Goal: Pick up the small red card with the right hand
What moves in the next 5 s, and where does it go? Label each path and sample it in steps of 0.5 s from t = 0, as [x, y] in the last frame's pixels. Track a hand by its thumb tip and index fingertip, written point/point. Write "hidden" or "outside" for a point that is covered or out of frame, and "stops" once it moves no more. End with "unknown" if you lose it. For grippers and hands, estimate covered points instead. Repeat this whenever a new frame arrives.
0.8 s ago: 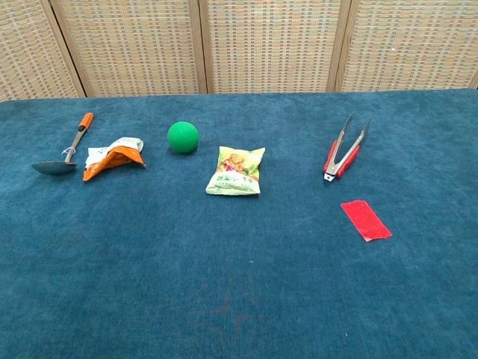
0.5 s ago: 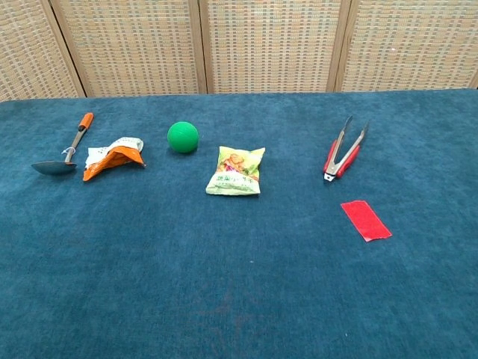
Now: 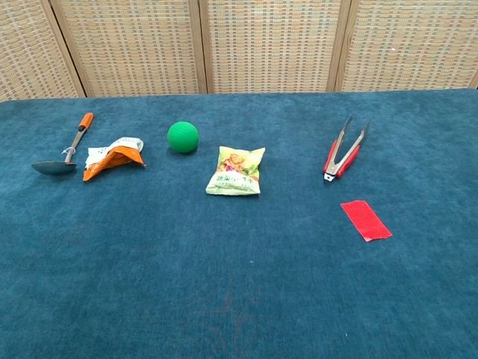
right robot hand: outside outside [428, 232]/[393, 132] [390, 234]/[358, 144] [367, 234]/[341, 156] [371, 238]/[347, 162] [373, 240]/[350, 166] [368, 228]/[347, 160] [366, 228]/[355, 187] [364, 227]/[364, 205] [366, 225]/[373, 213]

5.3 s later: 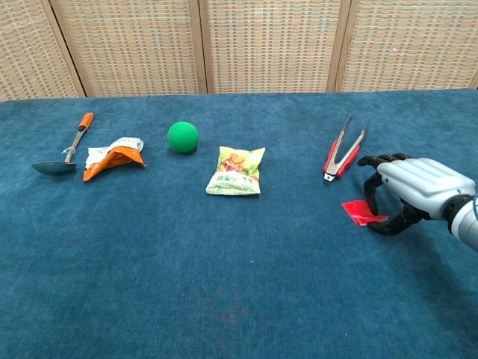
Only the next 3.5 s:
small red card: [363, 213] [363, 214] [361, 214] [357, 213] [350, 185] [391, 159] [450, 162] hidden
right robot hand: [368, 224]/[376, 214] [379, 227]/[387, 220] [376, 224]/[384, 220] [363, 215]/[372, 212] [355, 177]/[363, 173] [410, 150]/[417, 145] [474, 149]/[477, 144] outside

